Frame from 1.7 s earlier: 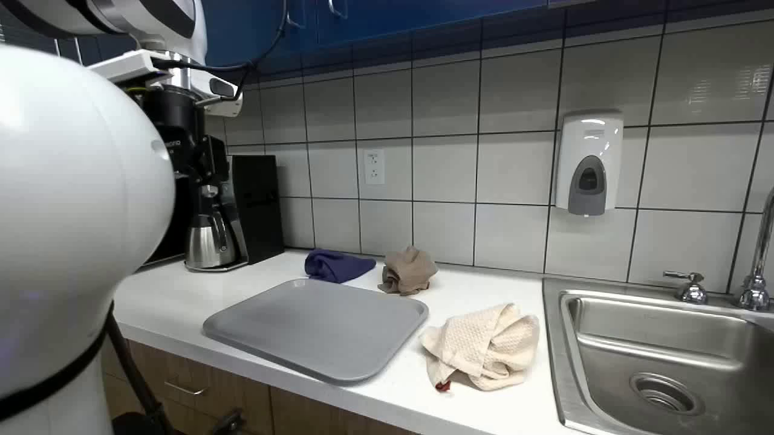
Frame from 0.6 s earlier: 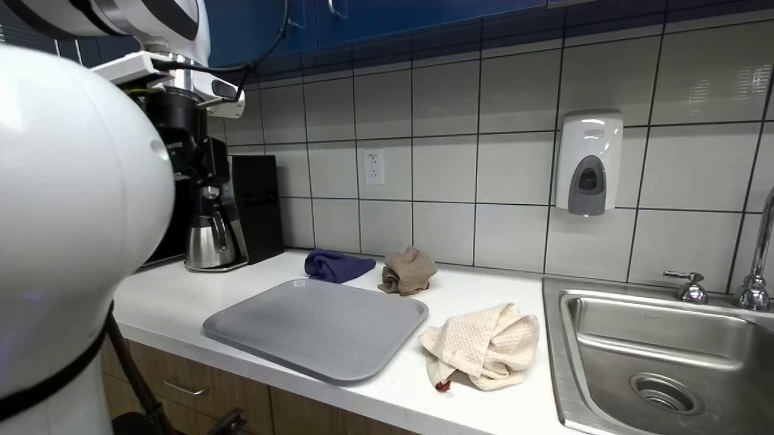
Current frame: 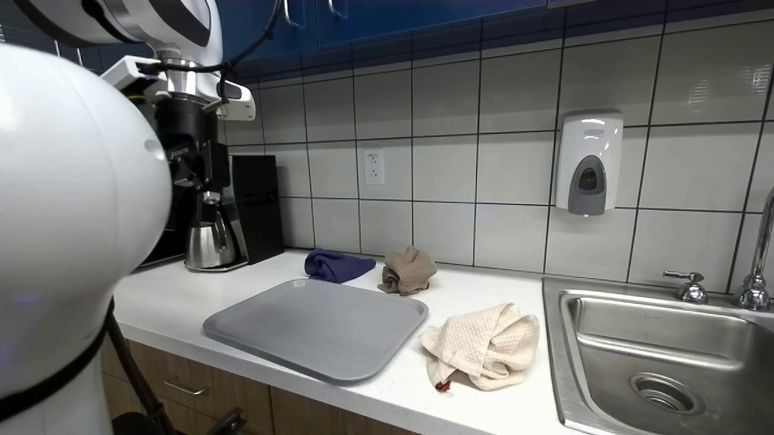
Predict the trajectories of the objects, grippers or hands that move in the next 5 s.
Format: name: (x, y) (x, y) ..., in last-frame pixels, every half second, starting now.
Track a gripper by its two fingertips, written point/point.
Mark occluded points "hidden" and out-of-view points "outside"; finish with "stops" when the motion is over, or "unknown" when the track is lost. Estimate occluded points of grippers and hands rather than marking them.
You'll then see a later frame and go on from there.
gripper: (210, 222)/(171, 229) (215, 225)/(182, 231) (231, 230)/(203, 234) (257, 237)/(232, 238) (291, 244)/(264, 247) (322, 256)/(295, 258) (356, 259)/(328, 259) (397, 261)/(364, 262) (438, 266)/(400, 263) (471, 281)/(429, 275) (493, 302)/(449, 293)

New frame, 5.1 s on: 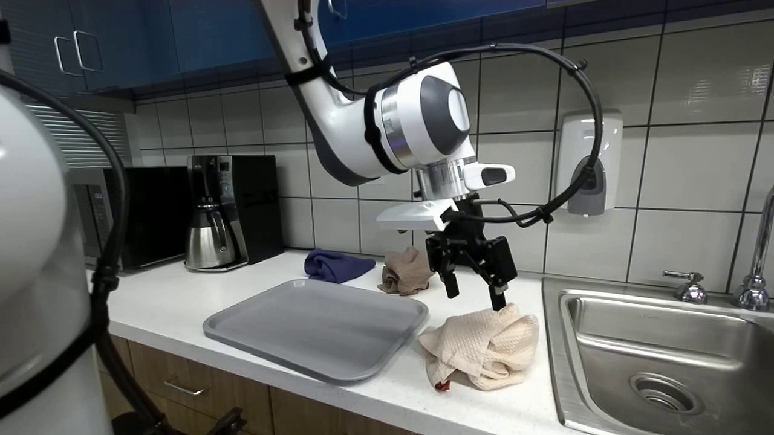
cream waffle towel: (481, 347) (481, 347) (480, 348) (480, 348) (480, 348) (479, 349) (478, 353) (479, 356) (496, 349) (509, 331) (488, 299)
gripper: (500, 308)/(455, 299) (515, 334)/(469, 320) (514, 342)/(468, 328) (514, 342)/(468, 328) (513, 343)/(468, 328) (503, 345)/(461, 328) (506, 365)/(463, 345) (495, 377)/(468, 363) (493, 368)/(486, 365) (507, 338)/(500, 336) (491, 302)/(485, 302)

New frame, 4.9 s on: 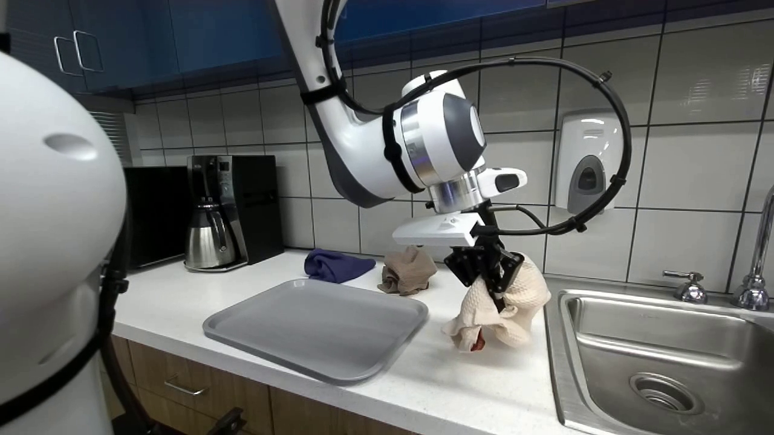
cream waffle towel: (498, 306) (461, 282) (428, 284) (396, 288) (369, 292) (358, 301) (360, 314) (364, 322) (366, 325) stops
gripper: (499, 311)/(493, 310) (462, 286)/(456, 286) (428, 283)/(422, 283) (398, 287)/(392, 287) (371, 290)/(365, 290) (360, 301)/(354, 300) (367, 315)/(361, 314) (372, 324)/(366, 323) (377, 323)/(370, 322) (381, 329)/(370, 328) (399, 327)/(363, 327)

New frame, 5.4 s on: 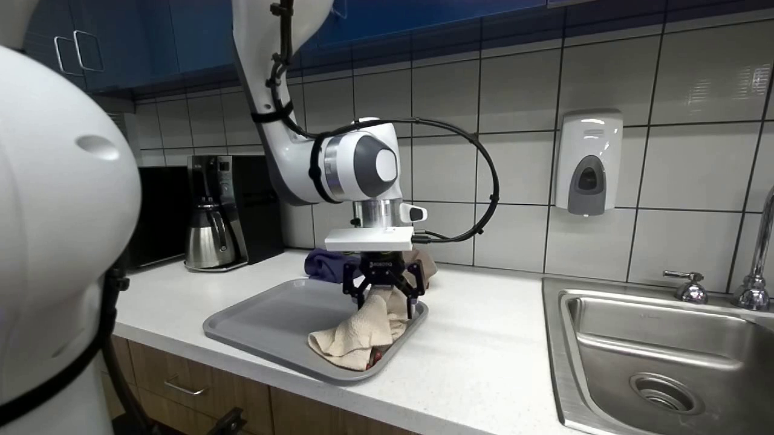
gripper: (409, 317)/(364, 316) (414, 296)/(369, 297) (419, 280)/(376, 281) (419, 280)/(376, 281) (419, 280)/(376, 281) (419, 277)/(376, 279) (420, 266)/(379, 268) (422, 263)/(384, 266) (423, 265)/(387, 268) stops

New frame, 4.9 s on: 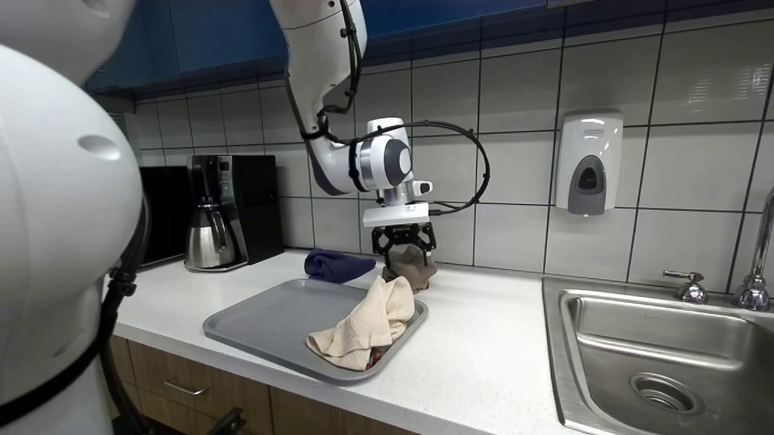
brown towel: (408, 272) (408, 272) (408, 273) (407, 274) (406, 275) (405, 275) (405, 275) (404, 275) (400, 273) (392, 264) (380, 259)
gripper: (425, 264)/(390, 268) (423, 266)/(389, 270) (420, 271)/(388, 275) (420, 275)/(389, 279) (415, 279)/(395, 281) (406, 281)/(404, 281) (407, 281)/(404, 282) (406, 279)/(404, 280) (404, 268)/(401, 268) (394, 258)/(391, 258) (380, 248)/(377, 249)

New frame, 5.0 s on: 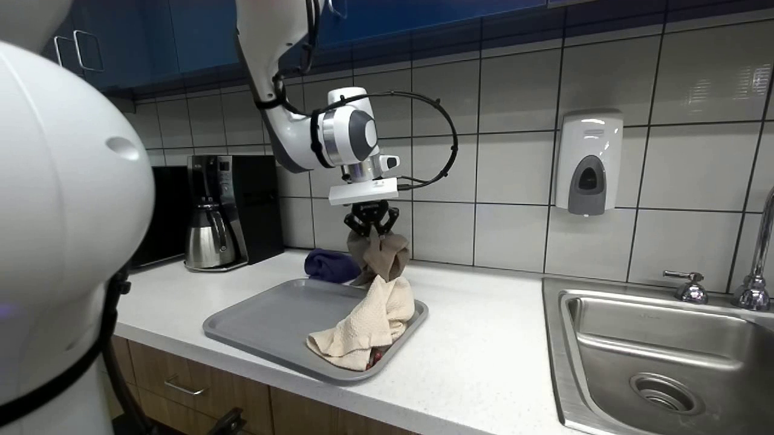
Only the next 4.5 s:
brown towel: (380, 259) (372, 258) (363, 257) (343, 257) (331, 260) (326, 265) (326, 277) (328, 287) (328, 295) (329, 303)
gripper: (380, 248)/(377, 249) (369, 244)/(367, 244) (356, 244)/(353, 245) (330, 241)/(327, 241) (315, 239)/(312, 239) (317, 243)/(314, 243) (325, 258)/(321, 259) (329, 276)/(326, 277) (327, 295)/(324, 295) (336, 300)/(333, 300)

